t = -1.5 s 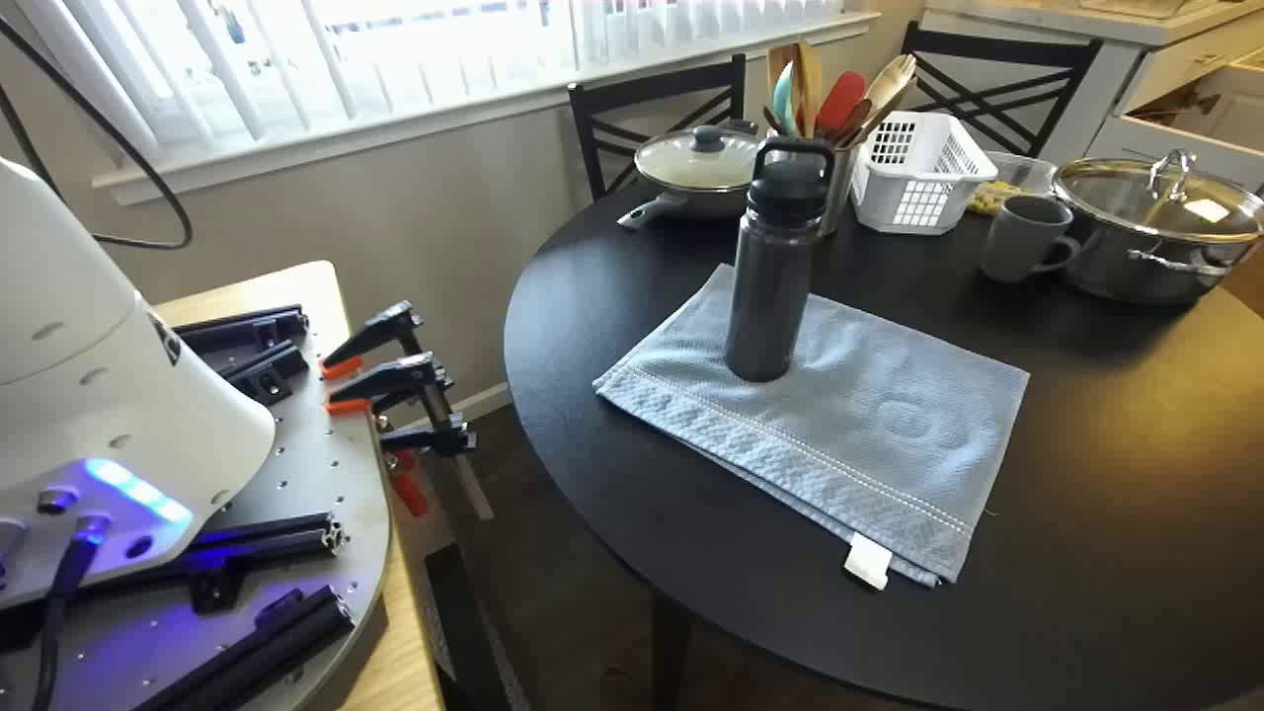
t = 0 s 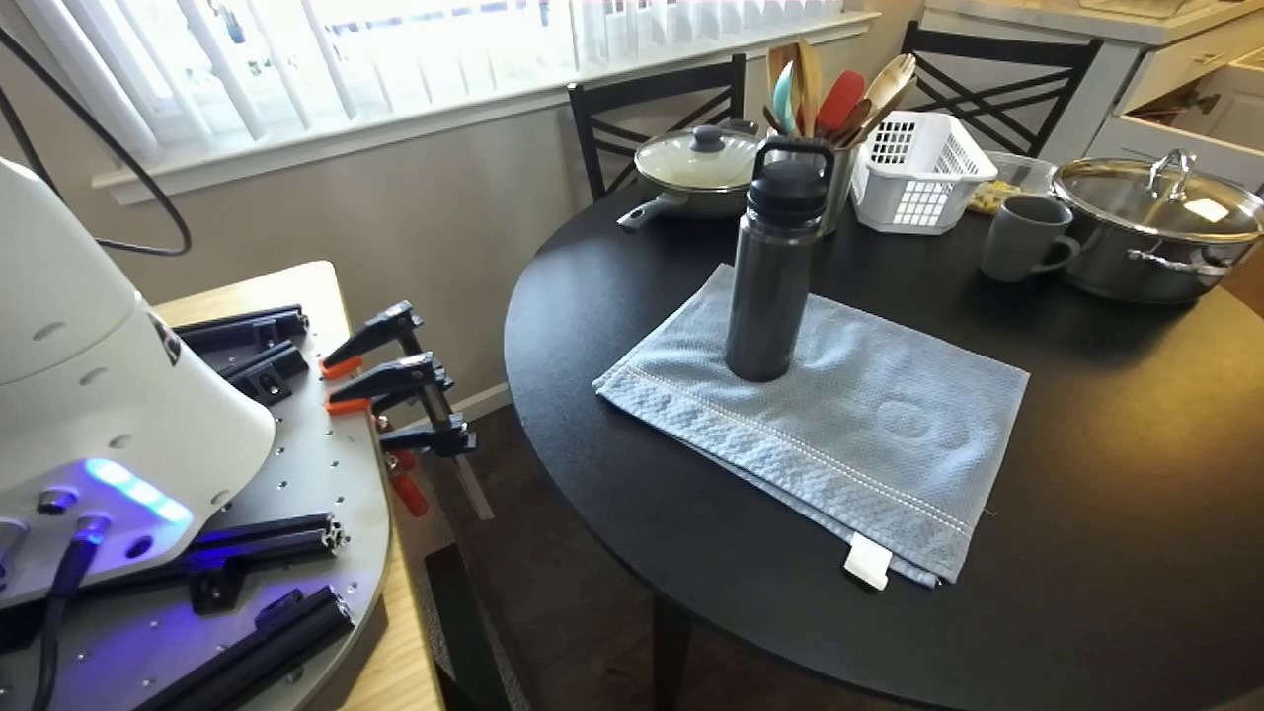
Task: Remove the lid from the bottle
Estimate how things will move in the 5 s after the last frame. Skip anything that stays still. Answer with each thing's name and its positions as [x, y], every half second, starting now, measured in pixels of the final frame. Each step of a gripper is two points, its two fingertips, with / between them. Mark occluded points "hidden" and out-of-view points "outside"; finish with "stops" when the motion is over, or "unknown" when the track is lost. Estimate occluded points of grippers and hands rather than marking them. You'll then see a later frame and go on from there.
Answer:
black bottle lid with handle: [790, 188] [790, 188] [790, 188] [790, 188] [790, 188] [790, 188] [790, 188] [791, 188] [796, 181] [830, 154] [914, 108]
gripper: outside [668, 9]/[645, 11] [762, 52]/[728, 43] [761, 51]/[727, 42] [787, 97]/[764, 68] [791, 138]/[775, 103] [802, 158]/[787, 122] [798, 172]/[793, 152] [795, 166]/[793, 157] [835, 115]/[830, 106] [939, 38]/[930, 31]

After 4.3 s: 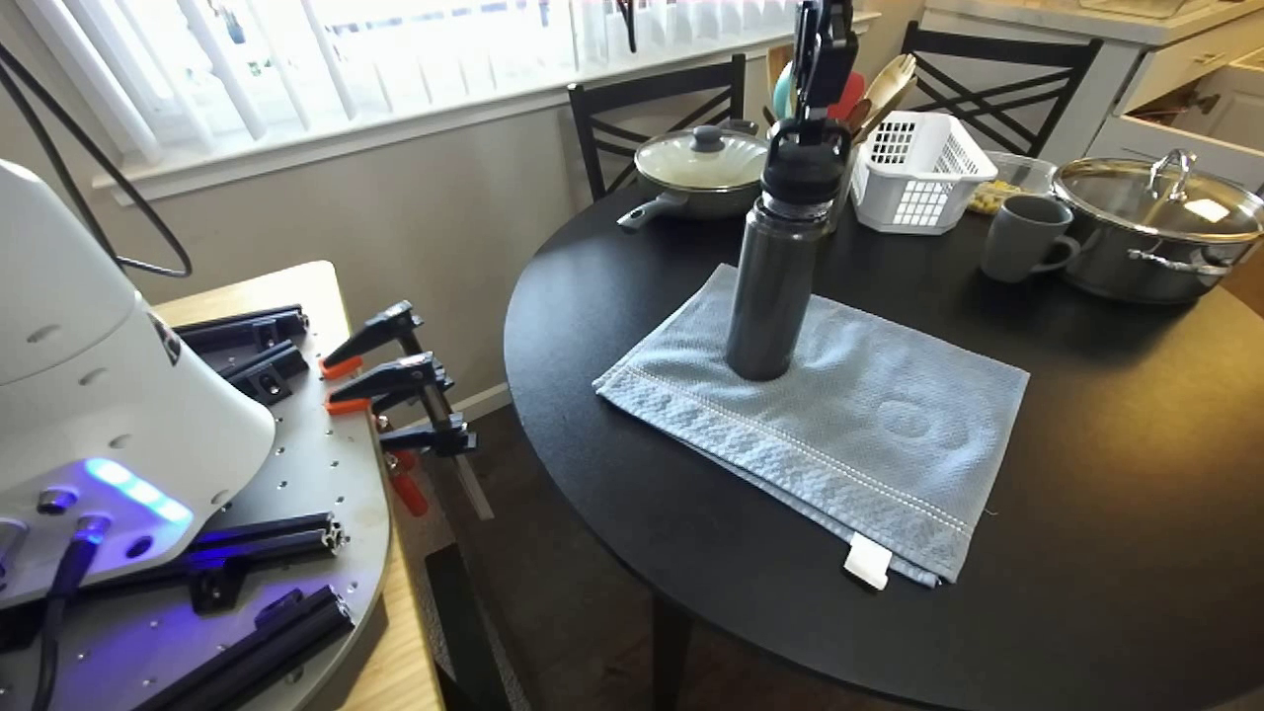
black bottle lid with handle: [802, 170] [886, 123] [952, 126] [960, 255] [929, 338] [895, 403] [875, 416] [867, 424] stops
gripper: [810, 144]/[807, 135] [911, 47]/[903, 40] [960, 80]/[950, 71] [964, 246]/[956, 233] [917, 353]/[915, 338] [894, 389]/[895, 373] [875, 402]/[878, 387] [866, 406]/[870, 391] [876, 415]/[887, 374] [926, 392]/[939, 329] [934, 385]/[946, 322]

